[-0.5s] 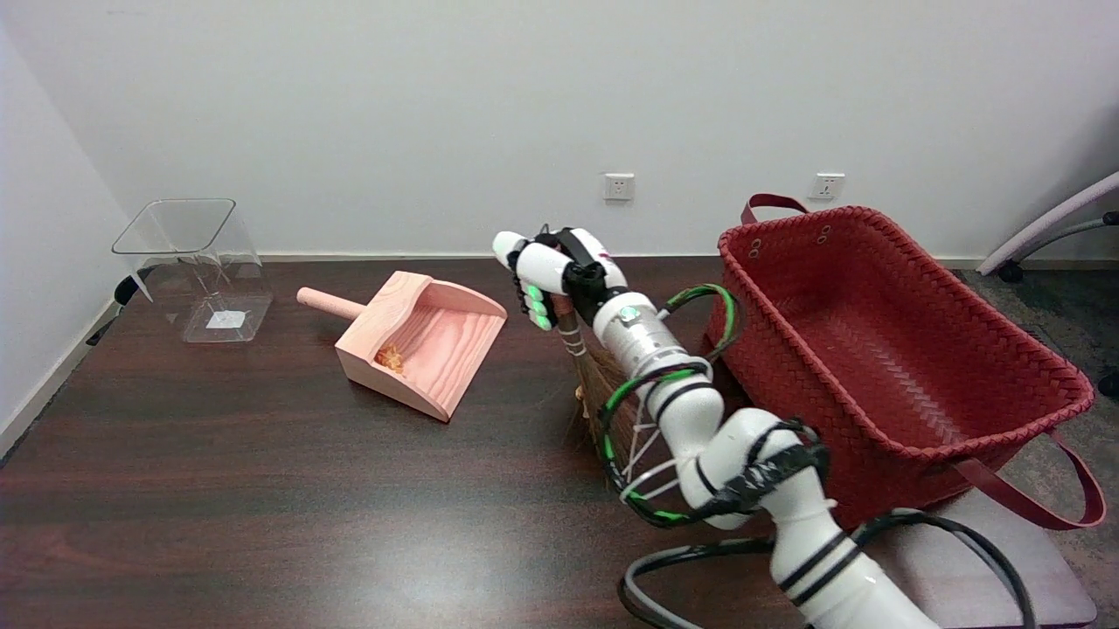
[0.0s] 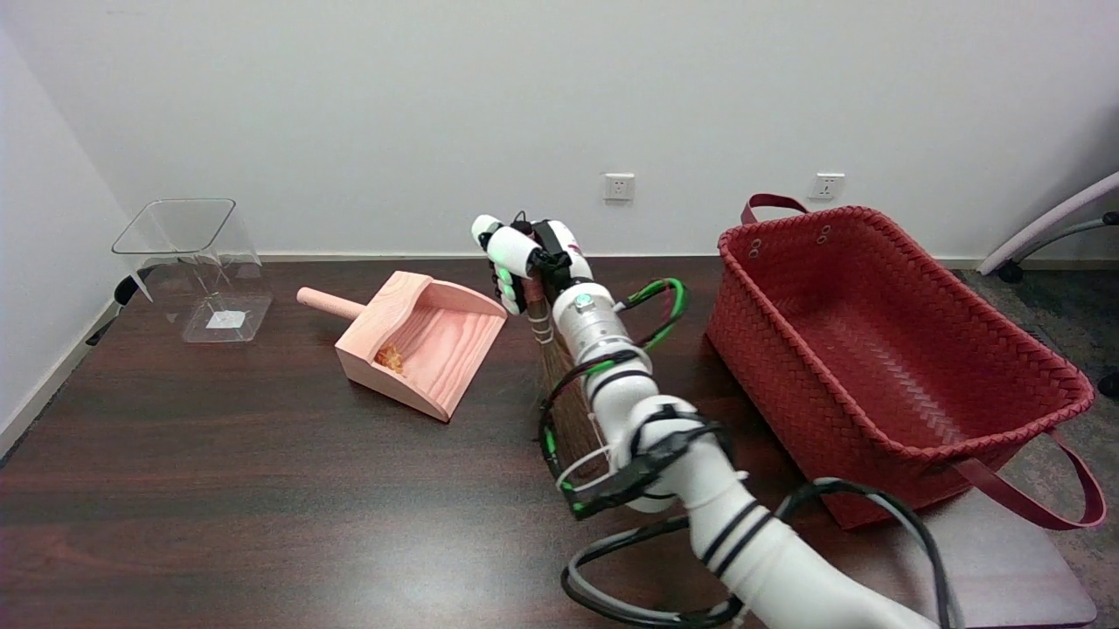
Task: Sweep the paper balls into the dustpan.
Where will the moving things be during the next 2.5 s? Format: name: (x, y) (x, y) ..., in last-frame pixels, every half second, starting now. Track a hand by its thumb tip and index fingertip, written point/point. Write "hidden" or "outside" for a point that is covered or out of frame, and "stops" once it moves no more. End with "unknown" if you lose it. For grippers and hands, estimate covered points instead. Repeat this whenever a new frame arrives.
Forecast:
small brown broom: (558, 369) (494, 346) (435, 314) (424, 269) (485, 234) (539, 218)
five-fingered robot hand: (521, 267)/(504, 273) (484, 229)/(464, 234) (448, 195)/(428, 201) (443, 155)/(424, 159) (502, 120)/(483, 123) (554, 103)/(537, 107)

